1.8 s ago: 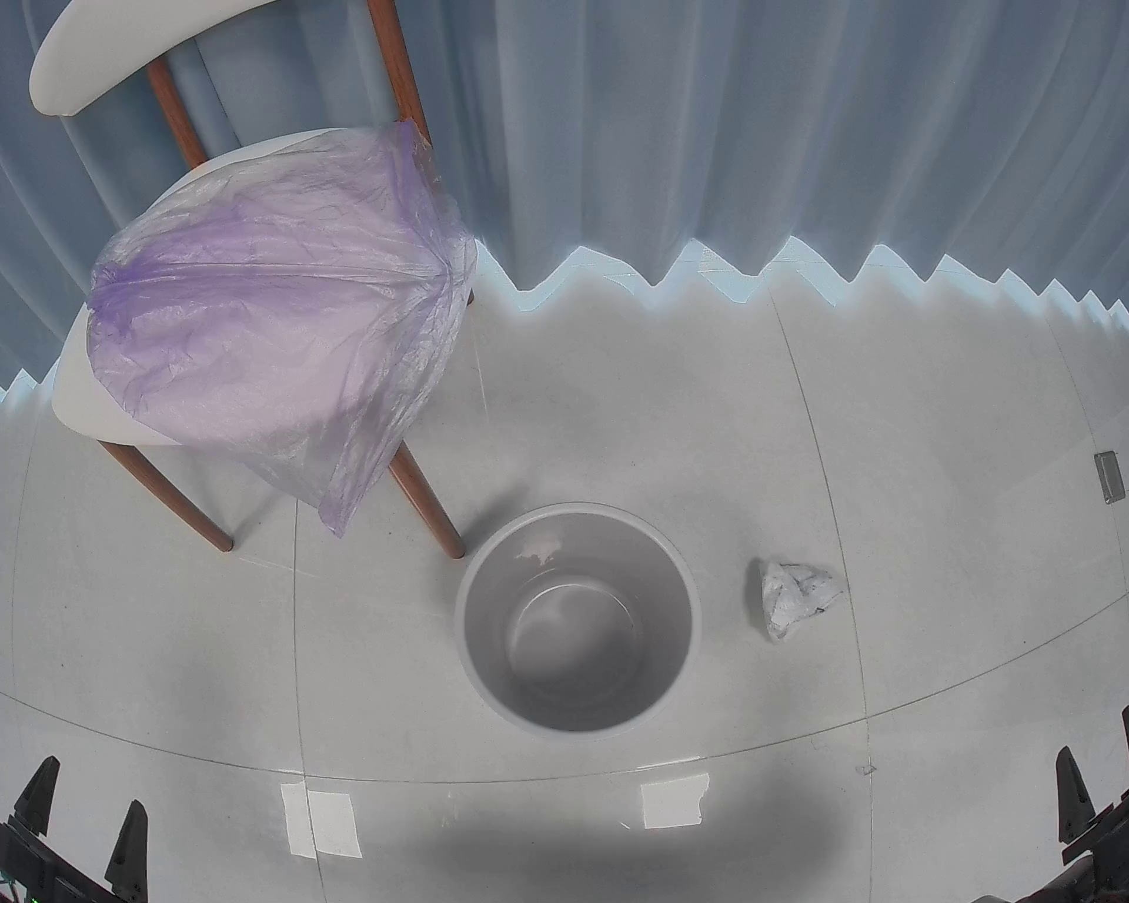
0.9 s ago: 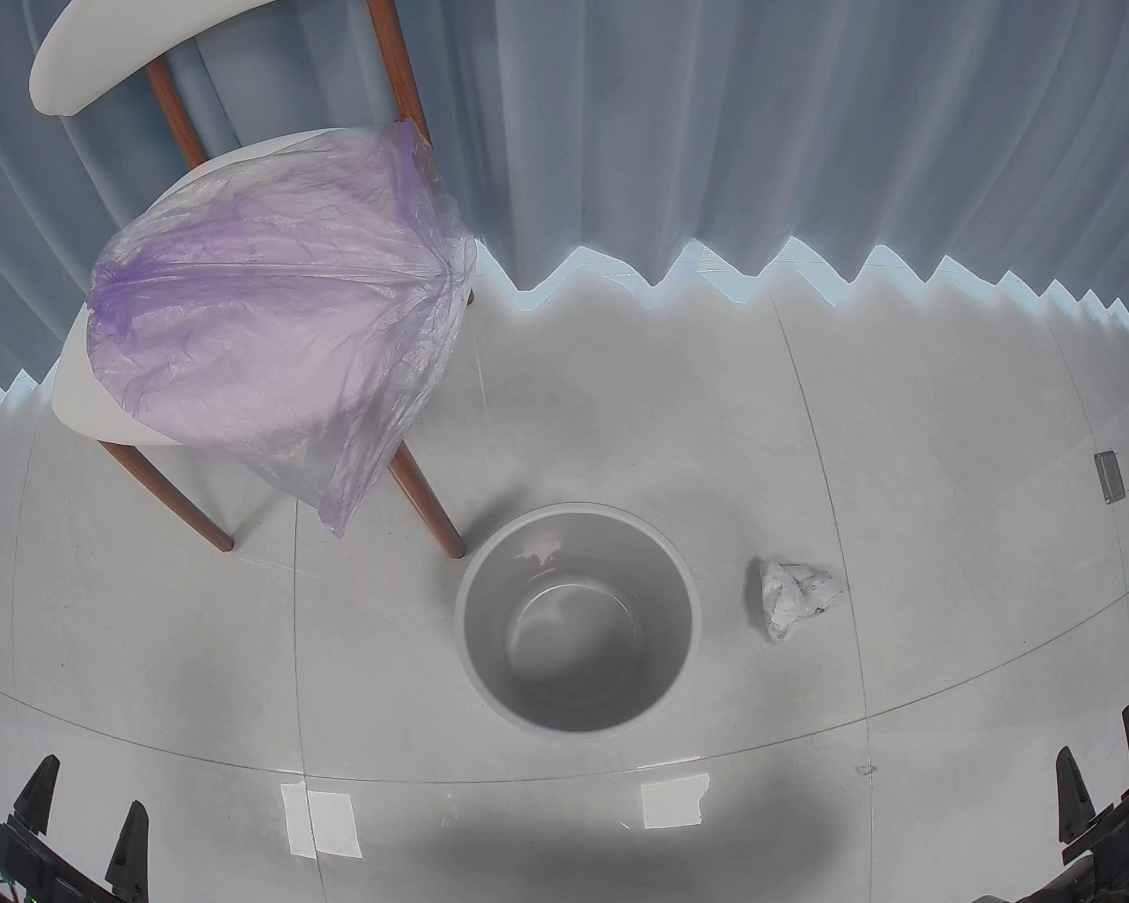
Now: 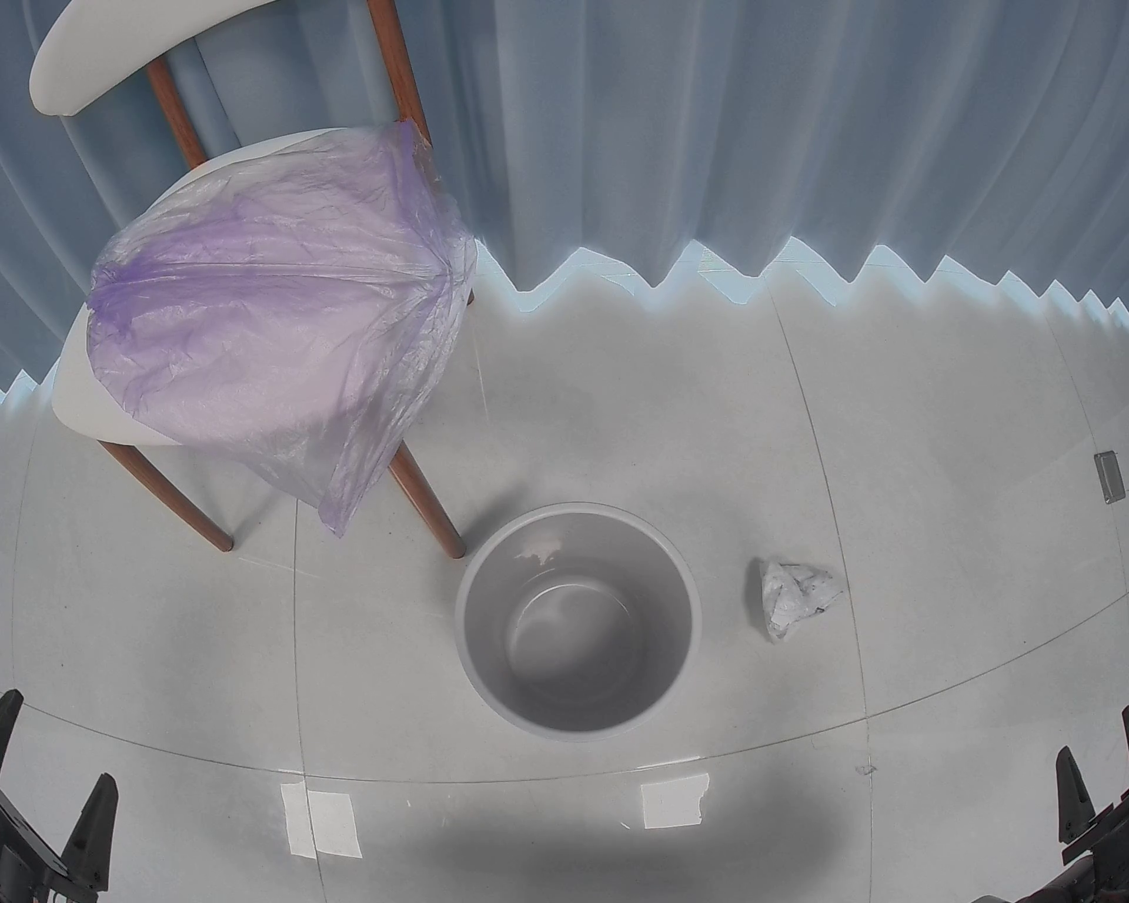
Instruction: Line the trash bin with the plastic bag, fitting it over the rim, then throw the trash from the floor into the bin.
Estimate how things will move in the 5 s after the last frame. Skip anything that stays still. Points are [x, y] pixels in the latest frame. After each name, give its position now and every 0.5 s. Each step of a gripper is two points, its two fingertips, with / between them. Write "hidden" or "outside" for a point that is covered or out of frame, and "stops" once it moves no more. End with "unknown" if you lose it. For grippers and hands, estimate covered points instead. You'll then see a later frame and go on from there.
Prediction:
purple plastic bag: [293, 309] [293, 309] [293, 309] [293, 309] [293, 309] [293, 309] [291, 309] [289, 309] [286, 309] [286, 322] [295, 334]
robot's left gripper: [20, 693]/[108, 777] [14, 582]/[94, 685] [79, 482]/[164, 619] [215, 441]/[306, 602] [246, 322]/[380, 432] [369, 267]/[500, 376] [377, 288]/[461, 375] [387, 278]/[458, 358] [374, 288]/[402, 319] [401, 296]/[405, 300] [381, 394]/[387, 399]

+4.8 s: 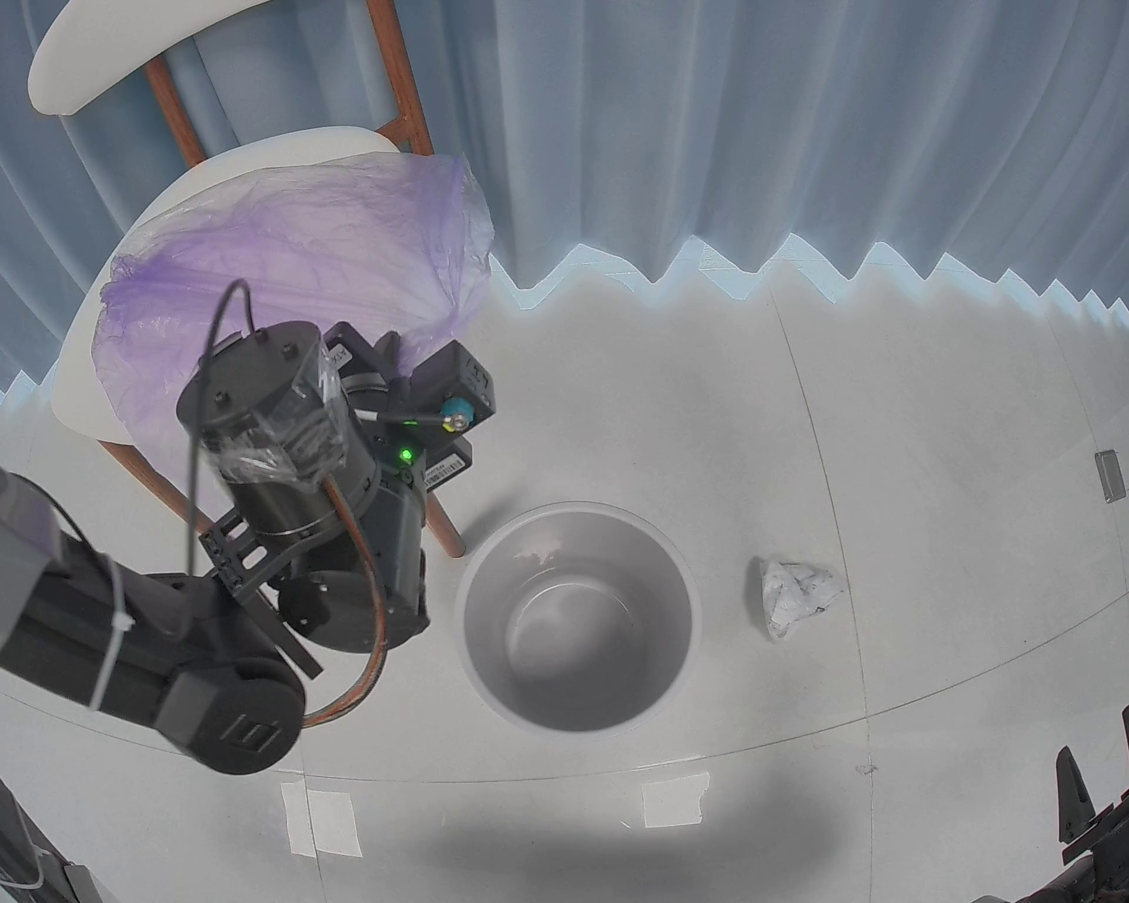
purple plastic bag: [286, 332] [310, 338] [334, 344] [352, 327] [432, 335] [513, 398] [677, 501] [721, 578] [634, 579] [597, 581] [584, 577]
robot's left gripper: [390, 349]/[395, 353] [386, 373]/[393, 377] [395, 358]/[401, 362] [374, 236]/[378, 231] [506, 271]/[510, 266] [601, 395]/[607, 394] [790, 606]/[801, 615] [726, 669]/[733, 676] [626, 582]/[630, 586] [597, 572]/[601, 575] [591, 581]/[596, 584]

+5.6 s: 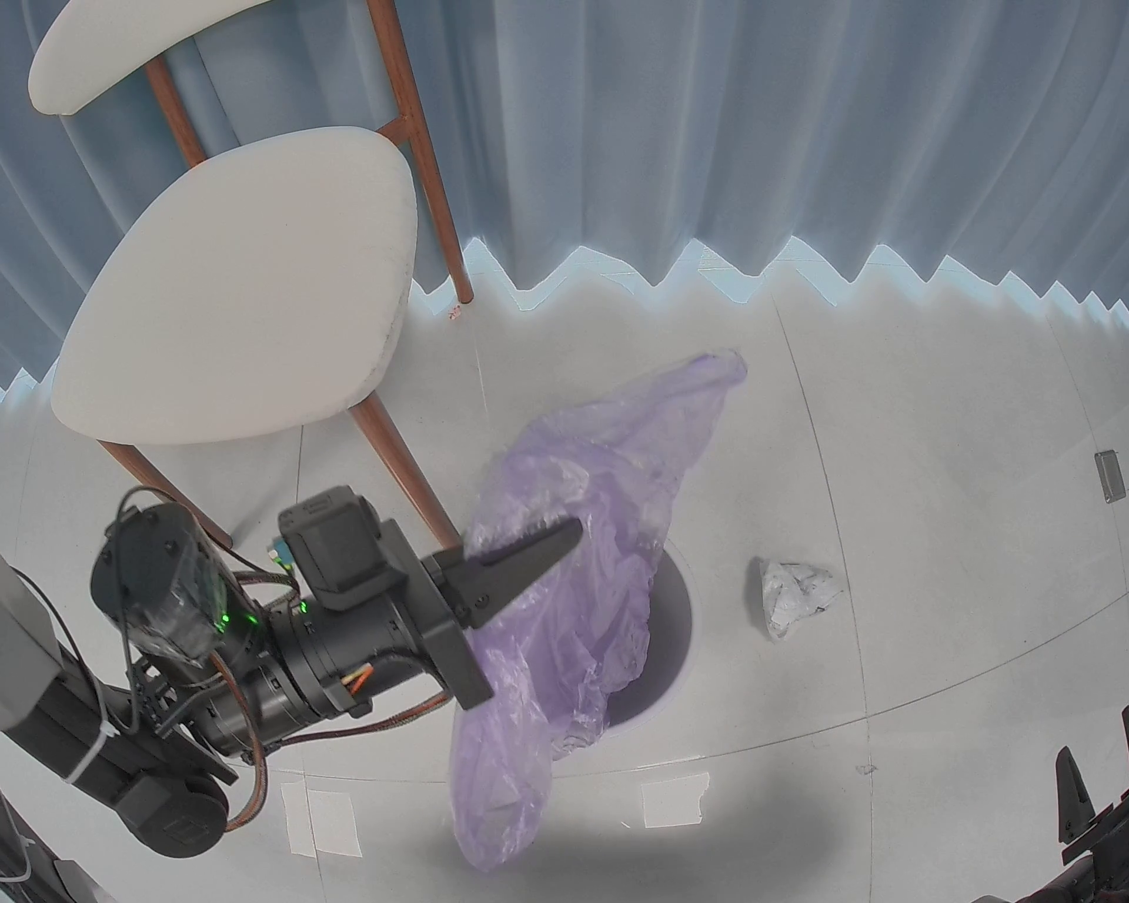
purple plastic bag: [568, 571] [552, 511] [577, 547] [621, 582] [620, 586] [618, 590] [618, 593] stops
robot's left gripper: [567, 520]/[571, 524] [545, 476]/[550, 479] [580, 586]/[584, 590] [586, 637]/[590, 640] [562, 620]/[566, 622] [574, 631]/[579, 634] [569, 643]/[574, 645] [574, 647]/[578, 650] [573, 645]/[578, 648] [567, 644]/[572, 647] [550, 646]/[554, 648]
robot's right gripper: [1065, 753]/[1124, 716] [1065, 753]/[1124, 716] [1065, 753]/[1124, 716] [1065, 753]/[1124, 716] [1065, 753]/[1124, 716] [1064, 754]/[1124, 716] [1063, 755]/[1126, 713] outside [1100, 614]/[1118, 605] [1002, 564]/[1035, 570] [939, 440]/[979, 472]

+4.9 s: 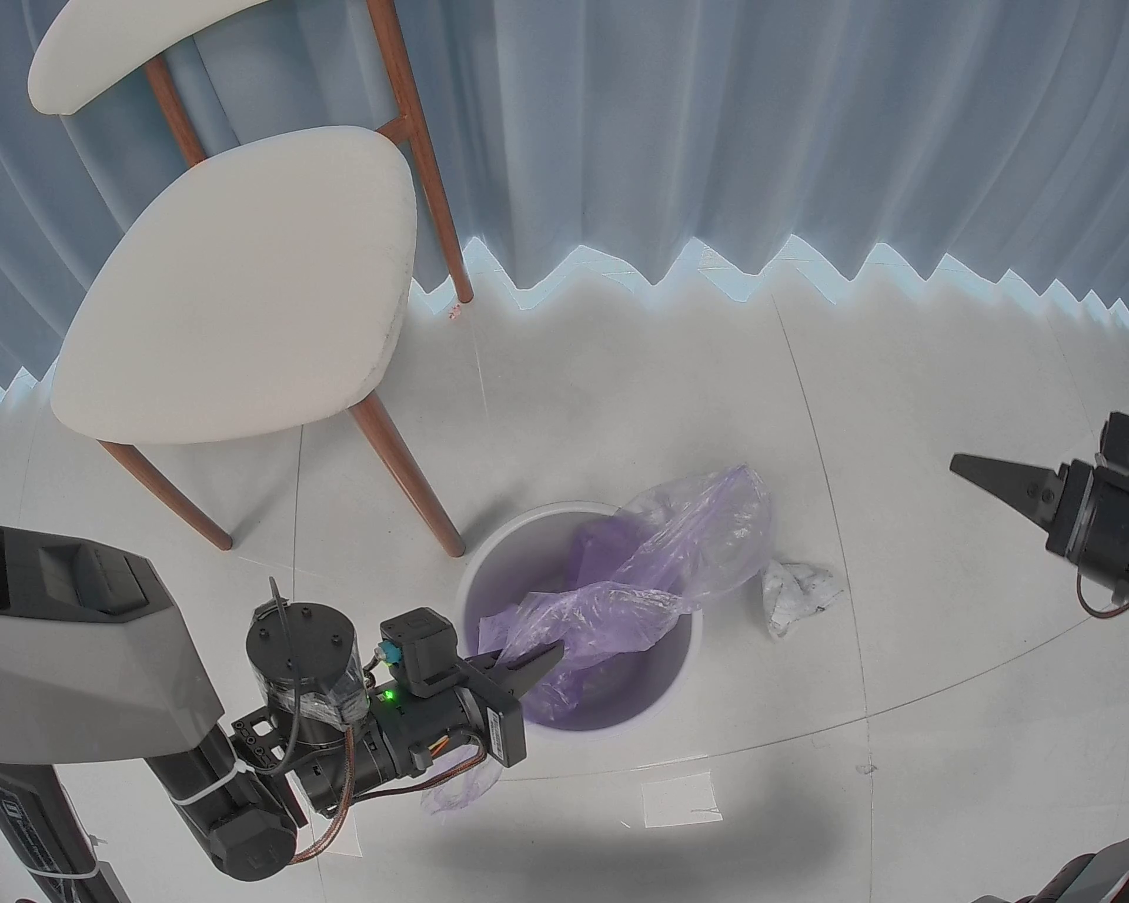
purple plastic bag: [619, 598] [623, 608] [628, 614] [631, 610] [633, 606] [640, 608] [647, 618] [649, 626] stops
robot's left gripper: [553, 645]/[558, 648] [549, 655]/[553, 657] [554, 666]/[558, 669] [568, 661]/[573, 663] [602, 656]/[607, 660] [630, 707]/[635, 711] [644, 739]/[649, 743] [635, 724]/[639, 727] [626, 684]/[631, 687] [636, 693]/[641, 697] [634, 695]/[639, 698]
robot's right gripper: [956, 464]/[994, 491] [907, 460]/[950, 488] [887, 455]/[928, 495] [813, 542]/[865, 566] [794, 569]/[848, 589] [787, 511]/[833, 539] [770, 511]/[815, 538] [754, 563]/[804, 584] [748, 599]/[804, 609] [747, 577]/[802, 590] [733, 588]/[790, 601]

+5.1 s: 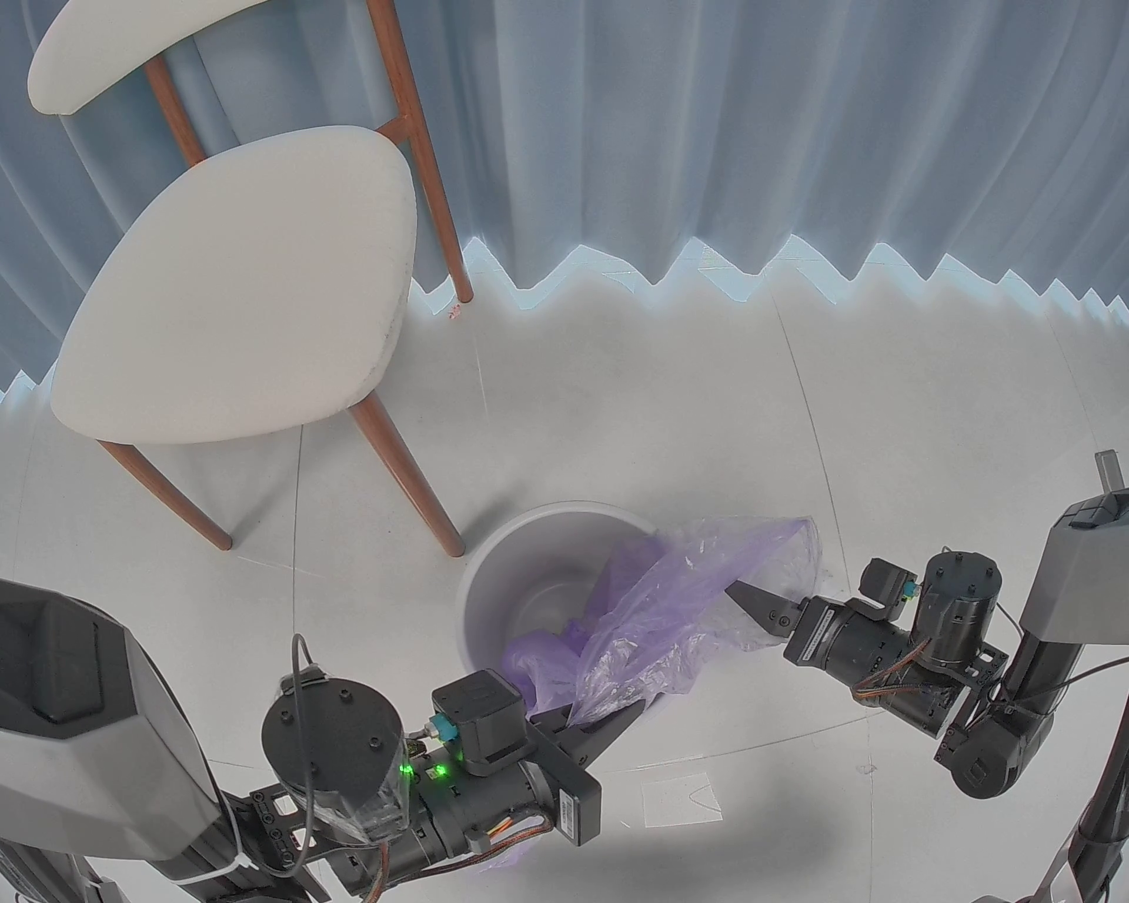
purple plastic bag: [651, 635] [650, 638] [650, 642] [648, 649] [646, 660] [646, 667] [649, 663] [656, 649] [642, 645] [628, 630] [613, 615]
robot's left gripper: [633, 695]/[639, 699] [628, 701]/[633, 705] [626, 702]/[631, 705] [584, 678]/[679, 740] [560, 632]/[677, 686] [509, 545]/[628, 576] [522, 623]/[626, 670] [448, 624]/[525, 697] [420, 658]/[479, 746] [412, 644]/[474, 728] [429, 650]/[495, 736]
robot's right gripper: [732, 589]/[788, 602] [742, 595]/[754, 599] [740, 607]/[743, 608] [740, 610]/[743, 611] [756, 589]/[759, 590] [763, 584]/[766, 586] [773, 561]/[776, 562] [799, 515]/[801, 517] [753, 499]/[755, 502] [710, 449]/[713, 451] [736, 396]/[739, 400]

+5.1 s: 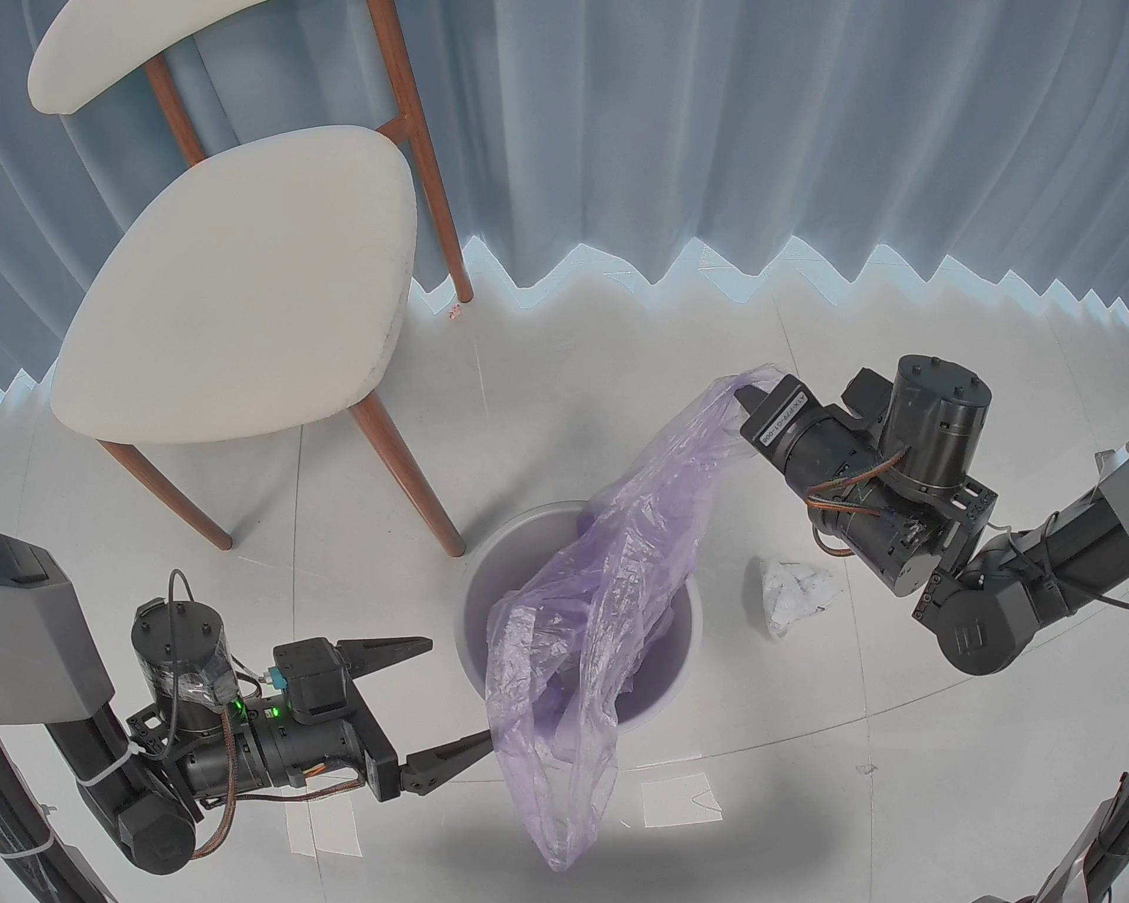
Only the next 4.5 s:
purple plastic bag: [610, 612] [623, 604] [635, 596] [635, 598] [634, 603] [627, 620] [621, 637] [597, 603] [588, 590] [583, 583]
robot's left gripper: [431, 648]/[499, 733] [459, 683]/[526, 779] [505, 709]/[596, 787] [529, 699]/[601, 735] [542, 677]/[547, 679] [528, 627]/[533, 628] [507, 613]/[512, 614] [490, 592]/[495, 592] [489, 587]/[493, 586] [478, 591]/[482, 589]
robot's right gripper: [740, 393]/[743, 397] [750, 393]/[753, 397] [751, 392]/[754, 396] [767, 375]/[771, 379] [742, 438]/[746, 441] [727, 505]/[731, 506] [738, 514]/[741, 515] [711, 450]/[714, 452] [700, 412]/[704, 414] [682, 402]/[686, 403]

